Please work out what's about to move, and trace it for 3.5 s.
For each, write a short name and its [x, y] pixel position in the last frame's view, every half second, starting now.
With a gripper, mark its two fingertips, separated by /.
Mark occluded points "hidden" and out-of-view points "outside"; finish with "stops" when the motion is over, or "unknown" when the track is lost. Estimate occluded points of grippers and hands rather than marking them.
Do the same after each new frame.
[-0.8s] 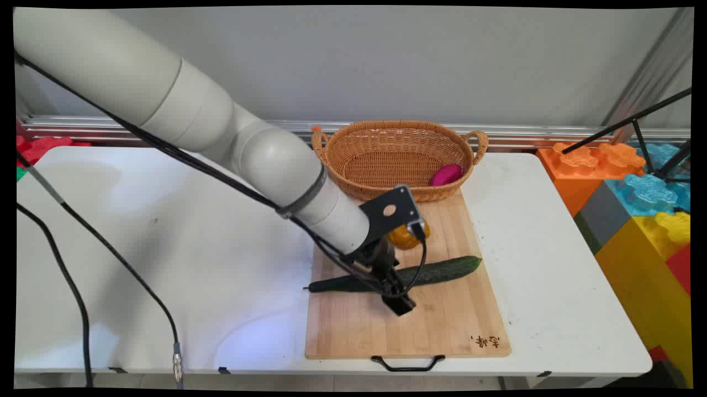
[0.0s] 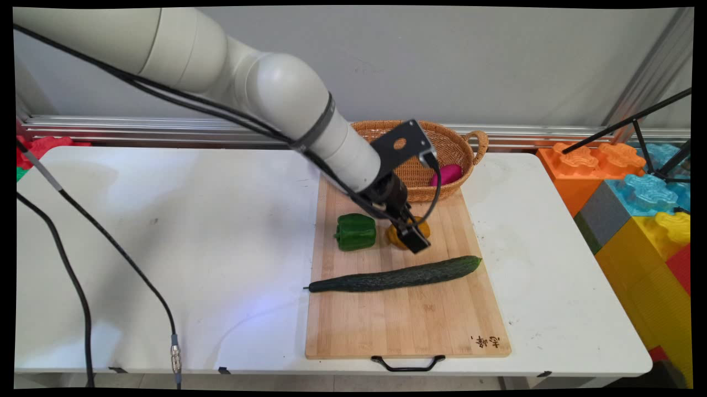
yellow-orange bell pepper: [409, 233] [409, 233] [409, 233] [414, 231] [435, 192] [450, 148] [433, 126] [423, 139]
black robot gripper: [421, 248]/[415, 222] [414, 243]/[411, 218] [415, 244]/[411, 220] [419, 242]/[415, 222] [442, 203]/[437, 184] [458, 157]/[452, 139] [441, 133]/[435, 118] [431, 148]/[425, 131]

